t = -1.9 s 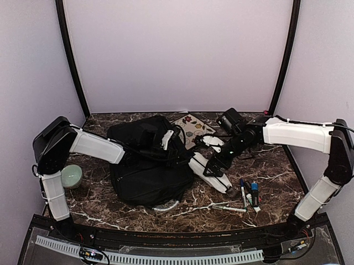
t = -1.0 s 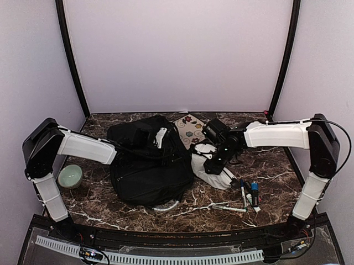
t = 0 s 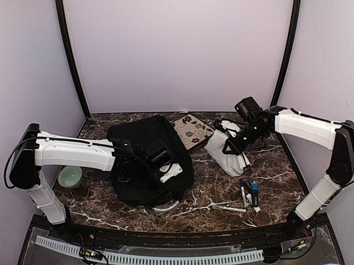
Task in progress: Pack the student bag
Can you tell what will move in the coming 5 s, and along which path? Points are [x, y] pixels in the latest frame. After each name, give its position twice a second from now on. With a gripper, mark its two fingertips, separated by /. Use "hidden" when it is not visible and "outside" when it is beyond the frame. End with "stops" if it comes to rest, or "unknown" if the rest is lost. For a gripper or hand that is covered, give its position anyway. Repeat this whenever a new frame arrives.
white fabric pencil pouch: [227, 155] [227, 156] [225, 153] [212, 151] [183, 166] [157, 163] [147, 158] [148, 156] [148, 157] [149, 159] [153, 161]
left gripper: [171, 194]/[164, 198] [168, 194]/[156, 199] [163, 188]/[152, 191] [146, 160]/[142, 162] [140, 148]/[137, 149] [135, 139]/[132, 140] [132, 133]/[128, 135] [131, 135]/[128, 136] [132, 137]/[128, 138] [134, 141]/[130, 142] [140, 152]/[136, 153]
right gripper: [223, 152]/[229, 154] [223, 154]/[229, 156] [222, 151]/[227, 153] [209, 150]/[215, 152] [180, 168]/[186, 169] [147, 174]/[152, 178] [138, 166]/[142, 172] [138, 160]/[142, 167] [143, 157]/[147, 165] [151, 164]/[155, 171] [167, 188]/[172, 194]

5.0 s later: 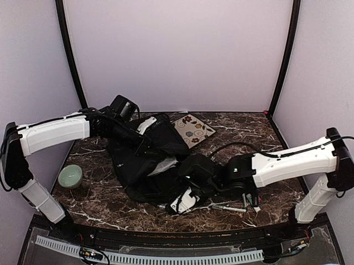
left gripper: [141, 153]/[137, 155] [145, 166]/[141, 167] [138, 164]/[134, 165] [122, 173]/[117, 176] [122, 186]/[117, 189] [123, 196]/[118, 200] [123, 203]/[116, 205] [122, 208]/[114, 210] [120, 207]/[113, 209] [121, 205]/[113, 207] [120, 203]/[113, 205]
right gripper: [169, 190]/[173, 197] [209, 169]/[217, 174] [203, 161]/[211, 165] [188, 157]/[192, 160] [174, 153]/[179, 156] [171, 162]/[175, 165] [170, 163]/[175, 166] stops

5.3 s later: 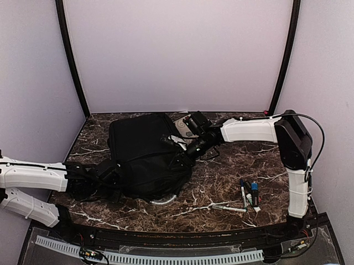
black backpack: [149, 156] [149, 156] [150, 156] [151, 153] [151, 153] [151, 153] [151, 153] [152, 151] stops
left gripper: [119, 200]/[113, 203] [118, 203]/[111, 206] [120, 196]/[114, 199] [123, 192]/[118, 195] [122, 190]/[116, 195] [122, 201]/[116, 205] [123, 192]/[117, 197] stops
right gripper: [169, 165]/[173, 168] [169, 165]/[173, 168] [169, 165]/[173, 168] [169, 165]/[174, 168] [167, 159]/[177, 162] [146, 156]/[155, 160] [141, 159]/[149, 162] [142, 158]/[148, 161] [144, 156]/[149, 159] [145, 154]/[150, 156] [145, 152]/[150, 155]

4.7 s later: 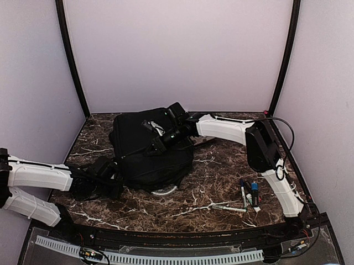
left gripper: [123, 194]/[117, 198] [125, 187]/[120, 192] [127, 181]/[121, 185] [128, 180]/[122, 184] [128, 177]/[123, 181] [126, 187]/[119, 191] [138, 198]/[130, 203] [146, 201]/[139, 205] [152, 198]/[144, 202] [156, 195]/[148, 199] [159, 191]/[151, 195]
right gripper: [145, 152]/[150, 155] [146, 152]/[151, 155] [146, 151]/[151, 153] [147, 150]/[152, 153] [147, 150]/[152, 153] [143, 155]/[148, 158] [134, 162]/[140, 165] [142, 156]/[149, 159] [166, 139]/[172, 143] [187, 138]/[194, 141] [200, 162]/[207, 164]

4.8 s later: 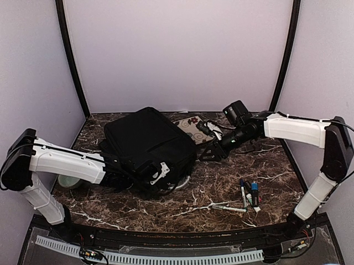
black backpack: [149, 147] [149, 147] [151, 145] [151, 145] [151, 145] [151, 146] [150, 148] [147, 152] stops
left gripper: [155, 194]/[147, 198] [168, 185]/[160, 189] [173, 180]/[166, 184] [173, 178]/[166, 182] [171, 180]/[164, 184] [167, 183]/[160, 187] [161, 187]/[153, 191] [149, 192]/[141, 195] [154, 194]/[146, 197] [166, 186]/[158, 192] [163, 187]/[156, 193]
right gripper: [199, 159]/[206, 161] [201, 170]/[208, 172] [190, 171]/[197, 173] [182, 174]/[188, 177] [183, 173]/[189, 177] [187, 172]/[192, 175] [188, 173]/[193, 176] [183, 178]/[188, 181] [179, 182]/[184, 184] [179, 182]/[184, 184] [184, 178]/[189, 180]

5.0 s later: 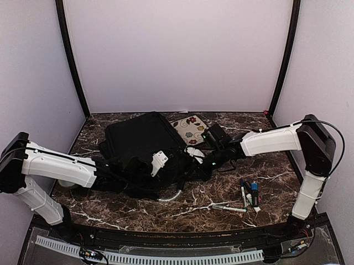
black backpack: [146, 154] [145, 157] [145, 161] stops
left gripper: [163, 188]/[155, 193] [157, 194]/[150, 198] [152, 200]/[144, 204] [152, 188]/[145, 194] [147, 145]/[141, 159] [144, 130]/[140, 143] [143, 139]/[137, 151] [142, 154]/[133, 165] [143, 162]/[134, 171] [145, 168]/[136, 175] [149, 168]/[142, 173]
right gripper: [184, 177]/[189, 180] [186, 168]/[191, 171] [187, 159]/[192, 162] [199, 148]/[208, 152] [222, 117]/[234, 127] [228, 145]/[244, 152] [207, 162]/[222, 165] [176, 160]/[189, 162] [166, 161]/[178, 164] [160, 162]/[171, 167] [163, 162]/[171, 167]

